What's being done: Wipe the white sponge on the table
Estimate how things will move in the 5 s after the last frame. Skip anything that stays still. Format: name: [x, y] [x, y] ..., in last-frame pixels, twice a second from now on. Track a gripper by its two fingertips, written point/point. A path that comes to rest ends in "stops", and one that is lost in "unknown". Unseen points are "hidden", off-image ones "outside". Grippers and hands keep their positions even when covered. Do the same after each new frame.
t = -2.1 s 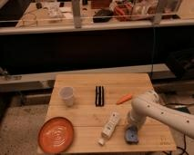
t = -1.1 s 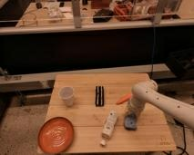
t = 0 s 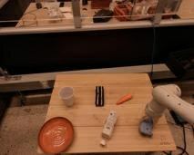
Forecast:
blue-grey sponge: [146, 127] [146, 139] [139, 142] [128, 134] [130, 124] [132, 119] [135, 120] [146, 126] [146, 131] [143, 135] [141, 139]
robot's right gripper: [147, 124]/[145, 124] [147, 134]/[145, 134] [139, 137]/[138, 137] [127, 129]/[126, 129] [126, 117]/[125, 117] [133, 116]/[132, 116] [136, 117]/[135, 117] [151, 125]/[149, 125] [150, 125]/[149, 125] [143, 133]/[141, 132] [142, 134]/[140, 134]

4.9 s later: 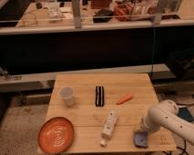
blue-grey sponge: [141, 139] [141, 139] [140, 138] [137, 137] [135, 135] [133, 134] [130, 132] [128, 131] [126, 129] [125, 128] [126, 128]
robot's right gripper: [142, 134]/[140, 134] [142, 134]/[141, 134] [142, 134]/[140, 134] [142, 134]/[140, 134] [142, 134]/[140, 134] [142, 134]/[140, 134] [142, 134]/[140, 134] [131, 131]/[129, 131] [126, 126]/[124, 125] [128, 121]/[127, 120] [129, 119]/[128, 119]

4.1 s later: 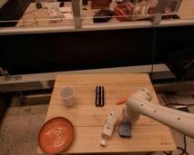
blue-grey sponge: [125, 129] [126, 128] [126, 127] [126, 127] [127, 126] [127, 125] [127, 124] [128, 123] [128, 122] stops
robot's right gripper: [126, 125]/[124, 124] [129, 120]/[128, 120] [130, 119]/[128, 119] stops

